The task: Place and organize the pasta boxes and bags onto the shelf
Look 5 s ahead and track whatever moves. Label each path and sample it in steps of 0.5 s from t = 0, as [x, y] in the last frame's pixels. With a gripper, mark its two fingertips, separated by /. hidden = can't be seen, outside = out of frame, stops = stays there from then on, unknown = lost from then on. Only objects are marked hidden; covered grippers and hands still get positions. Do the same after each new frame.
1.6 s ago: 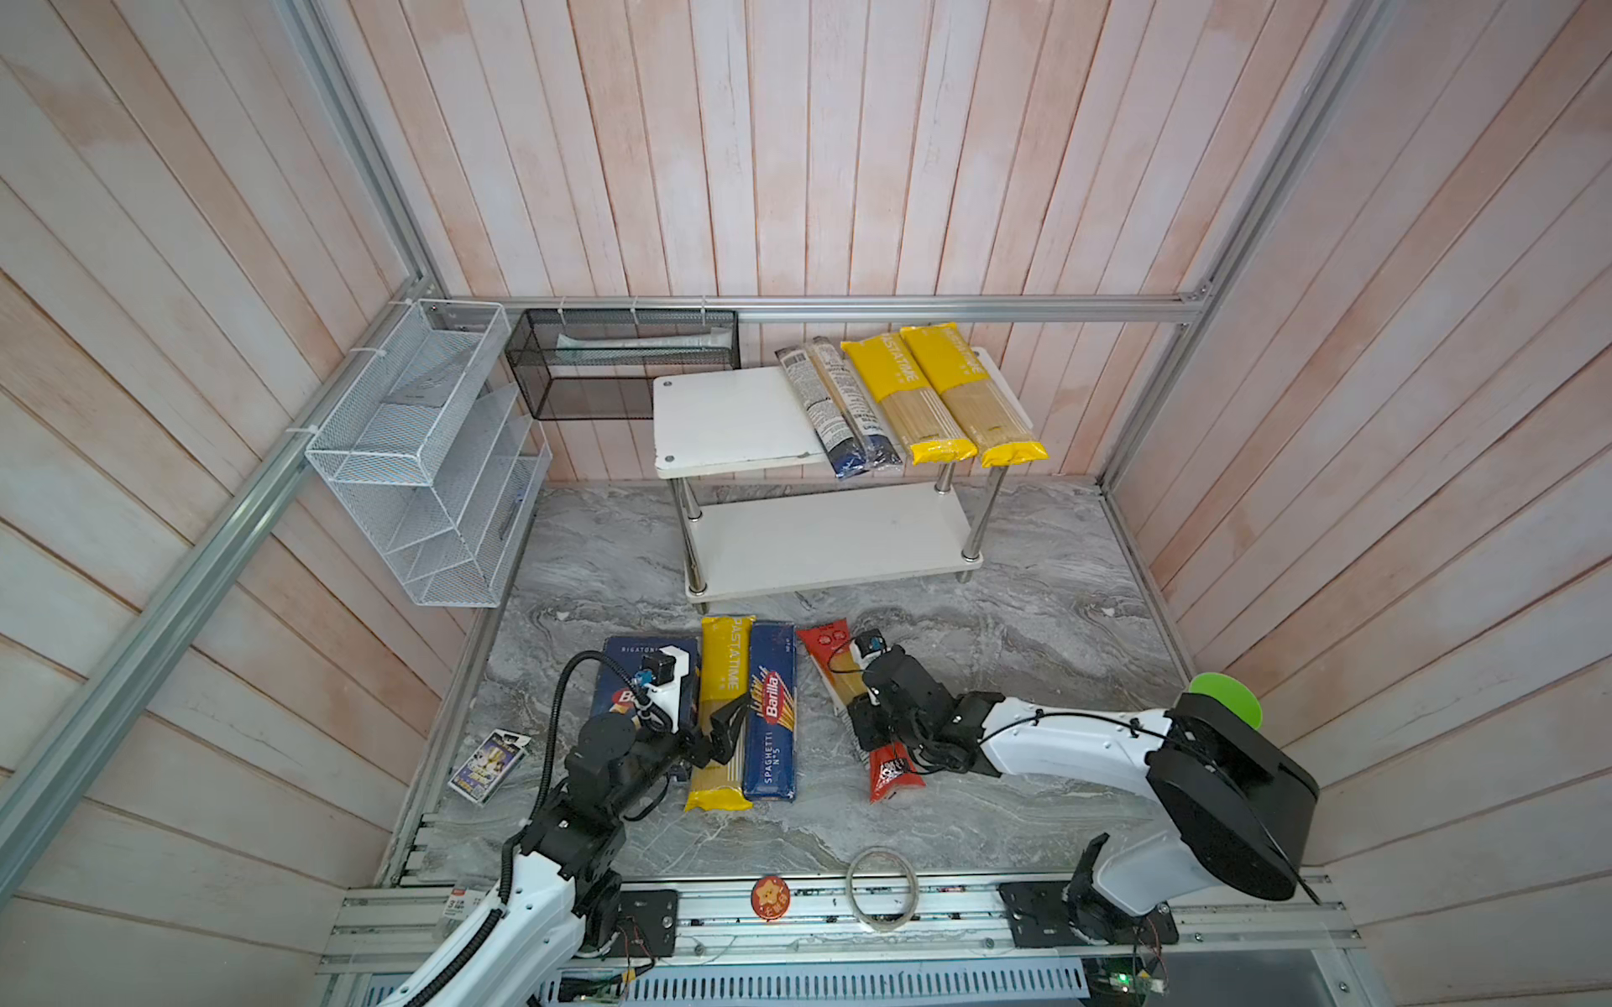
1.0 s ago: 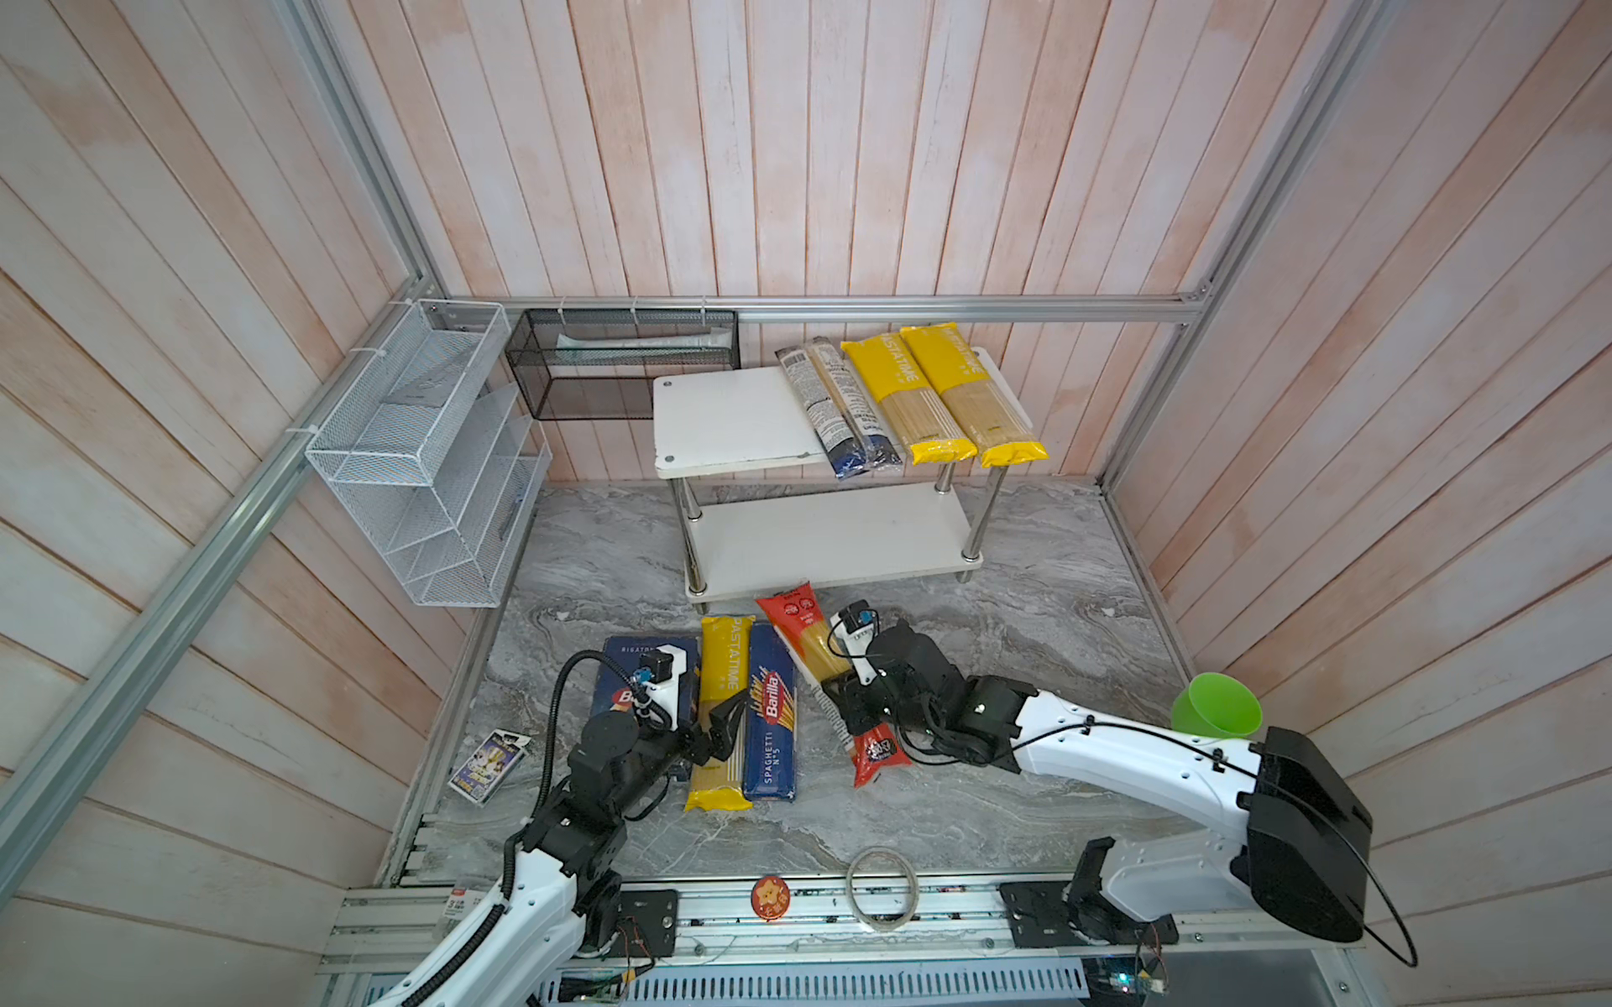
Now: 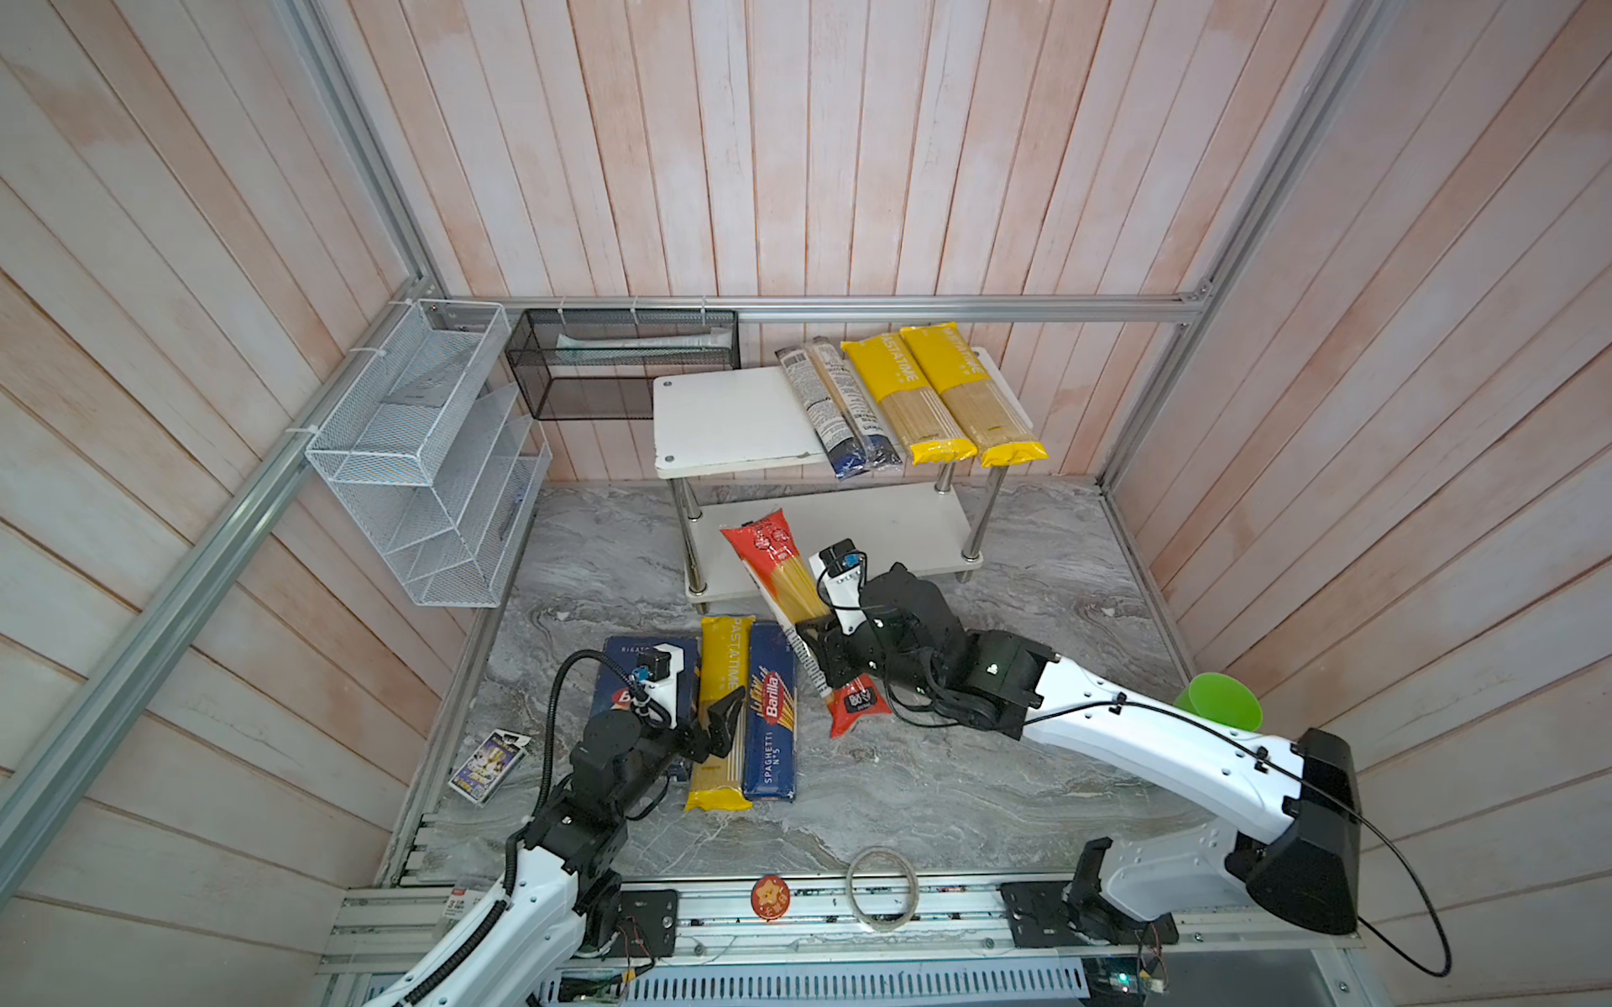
red spaghetti bag: [806, 622] [784, 580] [758, 534] [753, 472] [754, 436] [760, 425] [762, 411] [761, 400] [764, 405] [768, 436] [768, 436]
robot's right gripper: [798, 625]/[811, 618] [781, 597]/[794, 590] [754, 539]/[768, 532] [748, 477]/[762, 472] [749, 439]/[764, 436] [754, 430]/[768, 427] [755, 416]/[769, 414] [751, 405]/[765, 403] [752, 400]/[773, 398] [762, 384]/[785, 383] [742, 391]/[771, 382]

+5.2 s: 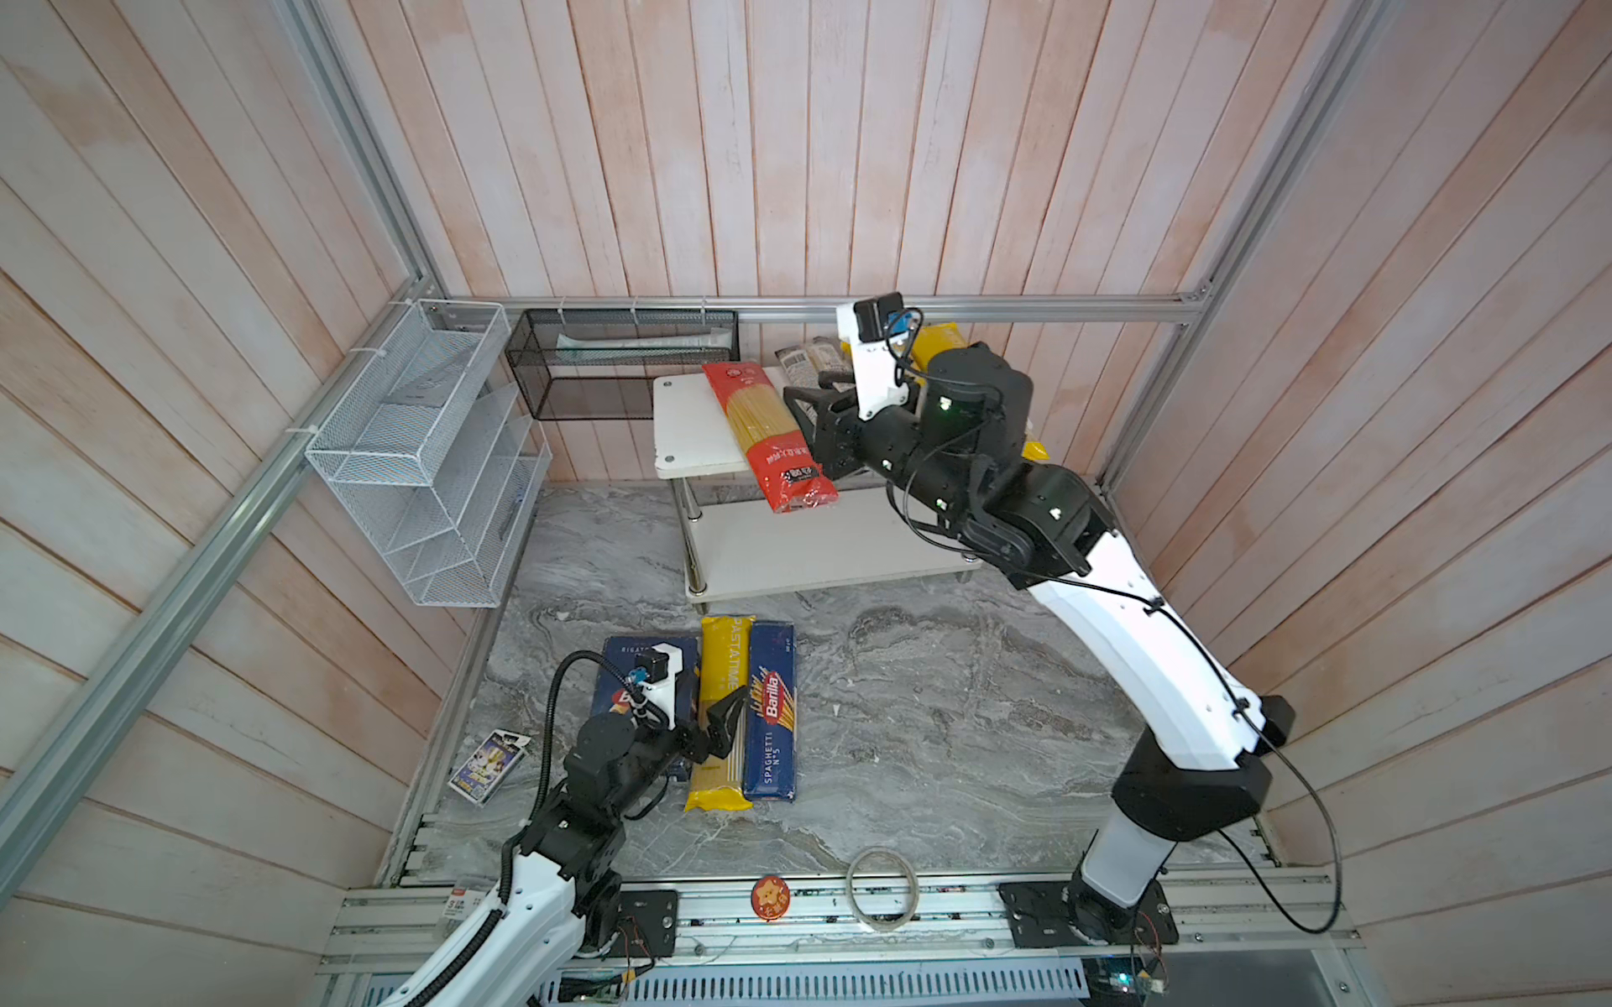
robot's left gripper: [690, 669]/[744, 689] [689, 668]/[744, 689] [688, 670]/[743, 691] [689, 670]/[743, 691] [689, 670]/[743, 691] [689, 671]/[743, 691] [686, 670]/[741, 688] [649, 652]/[713, 663] [657, 656]/[720, 668] stops
robot's right gripper: [782, 396]/[812, 383] [786, 510]/[811, 492] [780, 538]/[803, 518] [764, 528]/[785, 510] [739, 509]/[760, 491] [746, 524]/[770, 503] [824, 647]/[852, 619] [836, 699]/[871, 678] [794, 723]/[841, 707] [760, 717]/[809, 699] [751, 722]/[801, 703]

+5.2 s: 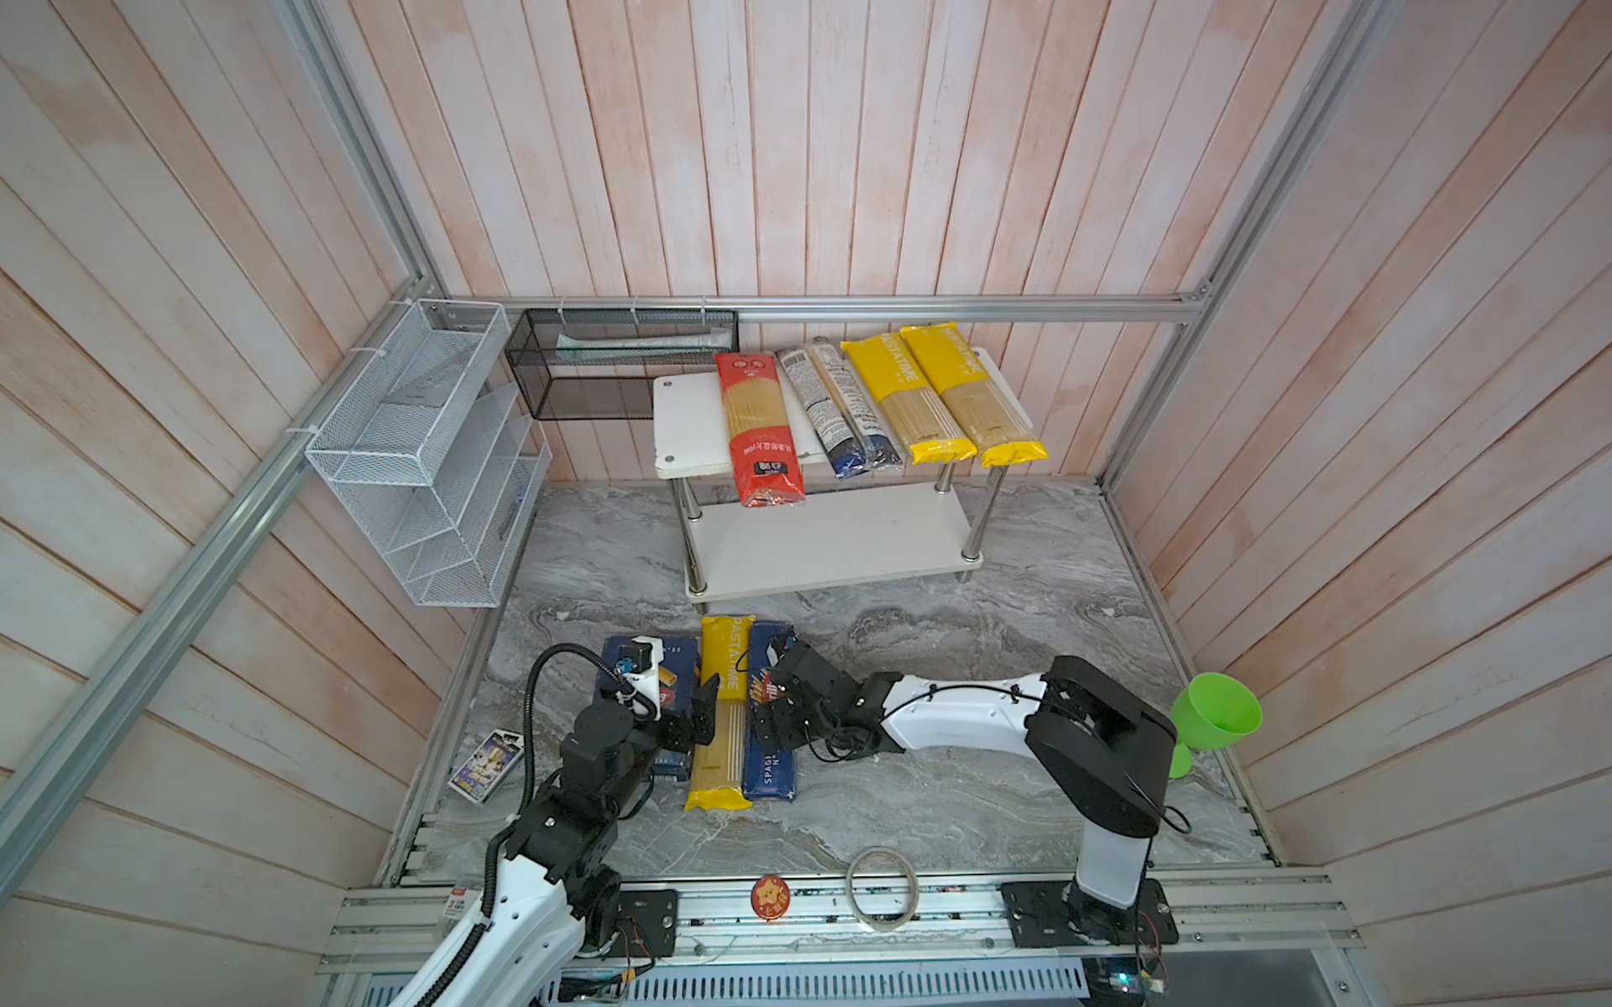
narrow blue spaghetti box: [771, 710] [809, 710] [814, 710] [814, 710] [814, 710] [814, 710] [826, 711] [848, 711] [874, 682] [908, 623] [916, 593]
robot's right gripper: [755, 725]/[805, 706] [804, 728]/[856, 710] [806, 731]/[854, 698] [801, 740]/[849, 708] [792, 734]/[839, 703] [794, 727]/[835, 701] [812, 724]/[841, 708] [836, 720]/[857, 710] [865, 689]/[885, 682] [903, 628]/[924, 623] [923, 598]/[942, 594]

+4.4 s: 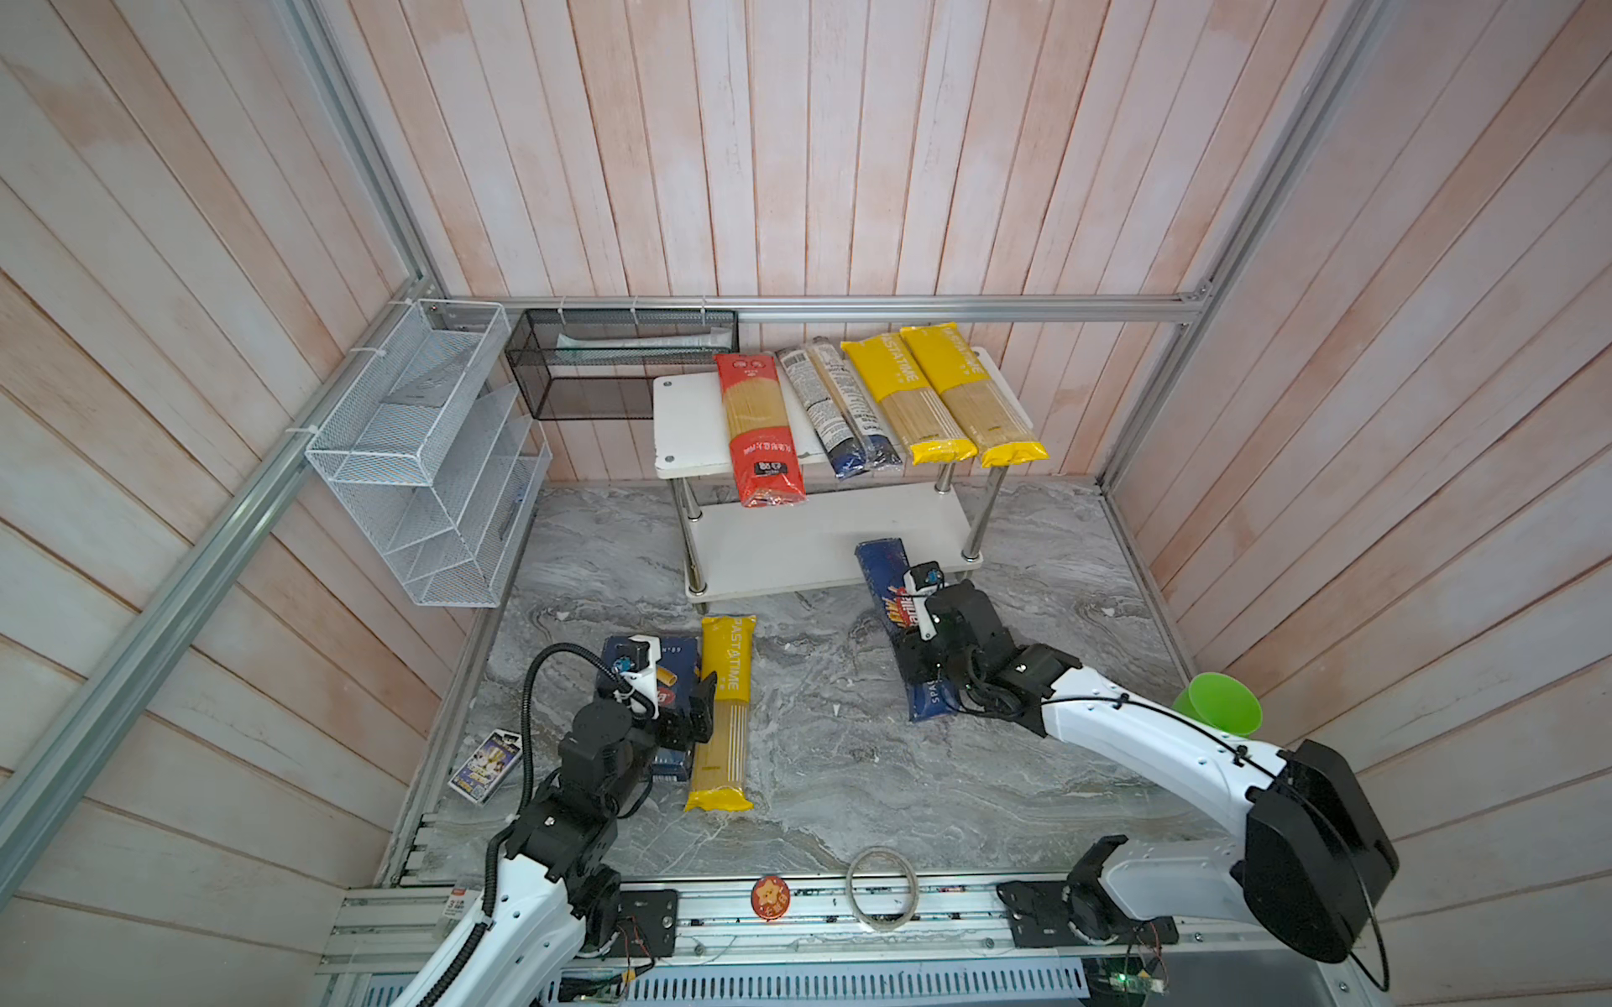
narrow blue spaghetti box: [907, 629] [914, 599] [921, 569] [924, 544] [922, 526] stops
robot's right gripper: [895, 638]/[916, 632] [922, 603]/[942, 598] [919, 575]/[937, 571] [918, 554]/[935, 551] [906, 524]/[924, 521] [907, 516]/[932, 513] [905, 518]/[937, 514] [910, 535]/[947, 531] [917, 565]/[955, 560] [913, 619]/[953, 612] [883, 674]/[919, 661]

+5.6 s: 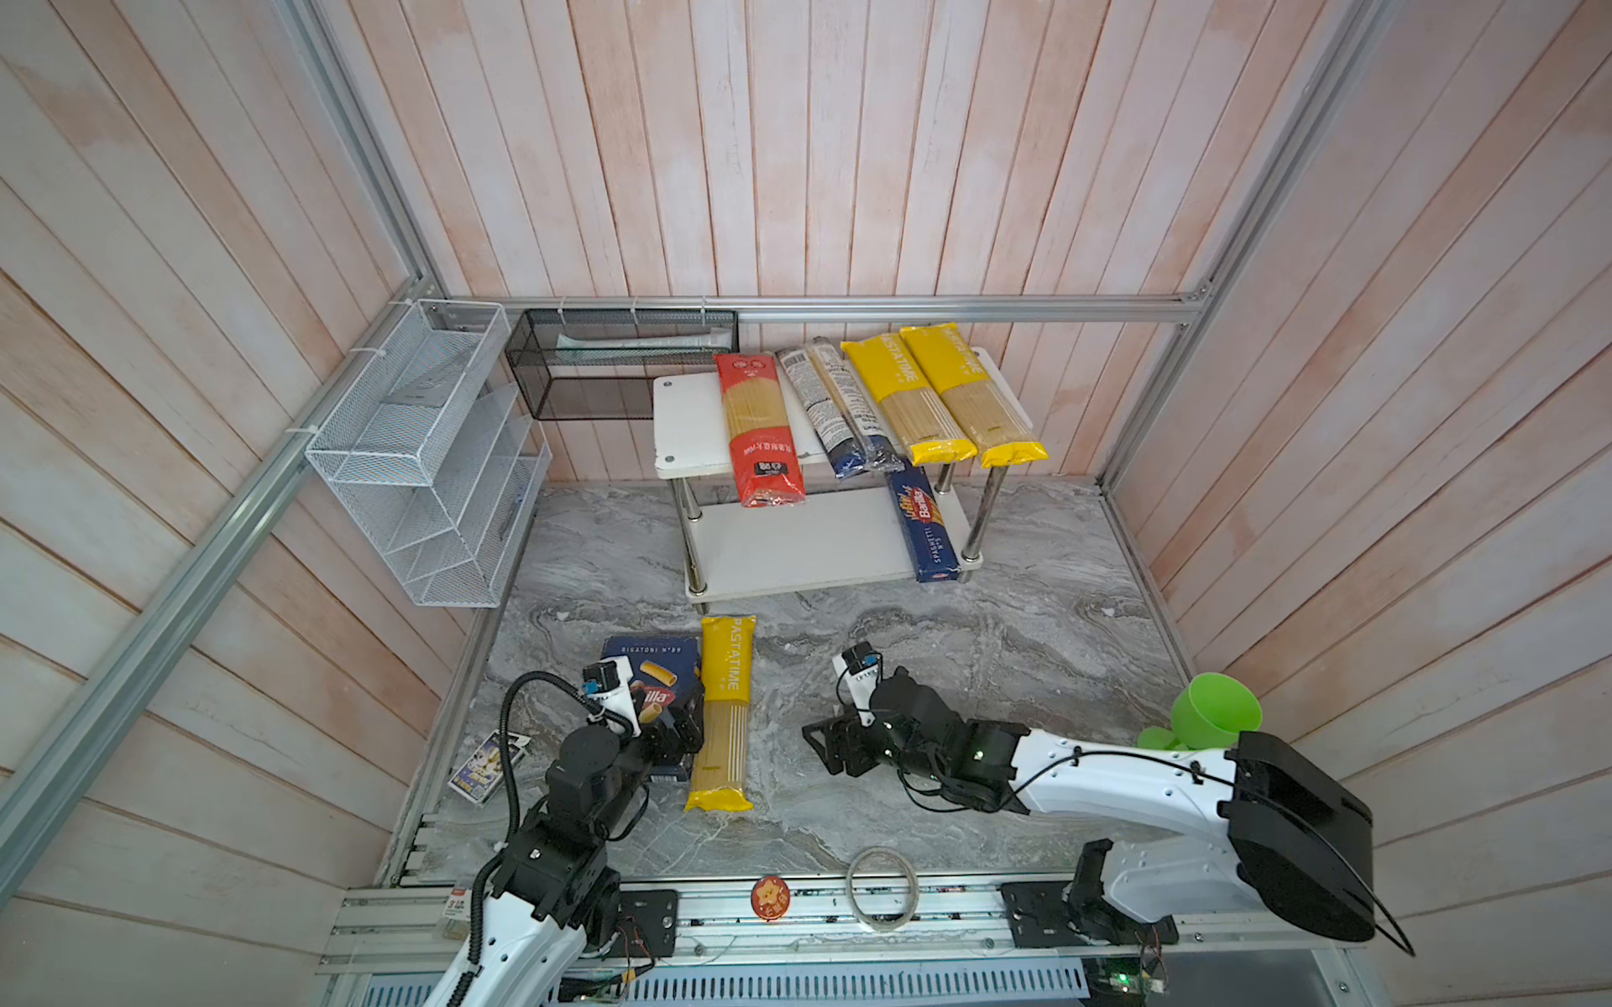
yellow spaghetti bag: [723, 712] [723, 712] [723, 712] [723, 712] [738, 711] [758, 708] [766, 707] [766, 707] [766, 707] [770, 710] [782, 718]
robot's right gripper: [806, 730]/[844, 711] [733, 720]/[777, 700] [708, 729]/[753, 707] [720, 733]/[766, 710] [743, 731]/[790, 711] [784, 725]/[830, 704] [754, 736]/[802, 702] [743, 746]/[789, 709] [747, 744]/[794, 708] [751, 734]/[789, 707] [780, 739]/[801, 726]

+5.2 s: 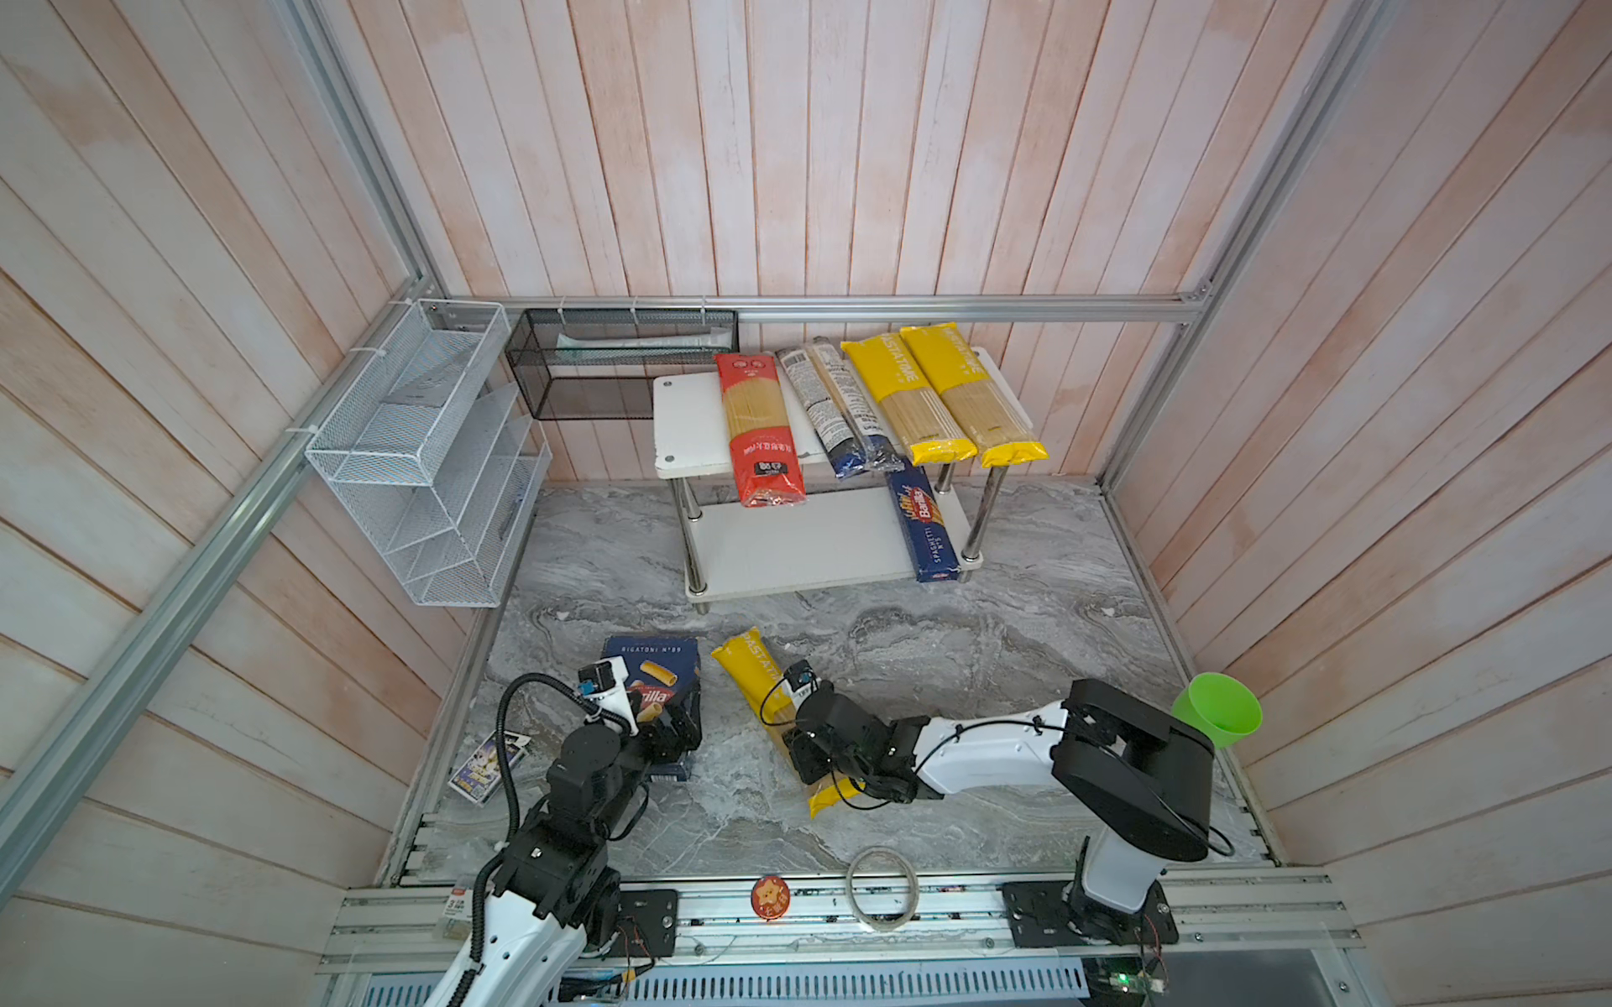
yellow spaghetti bag: [788, 723] [796, 705] [818, 685] [844, 660] [882, 614] [889, 566] [882, 546] stops
robot's right gripper: [786, 737]/[802, 727] [794, 721]/[808, 713] [820, 708]/[833, 702] [841, 680]/[854, 675] [882, 632]/[895, 629] [884, 580]/[897, 579] [875, 558]/[887, 556] [878, 549]/[889, 548] [870, 534]/[891, 533] [870, 538]/[899, 537] [844, 591]/[877, 583]

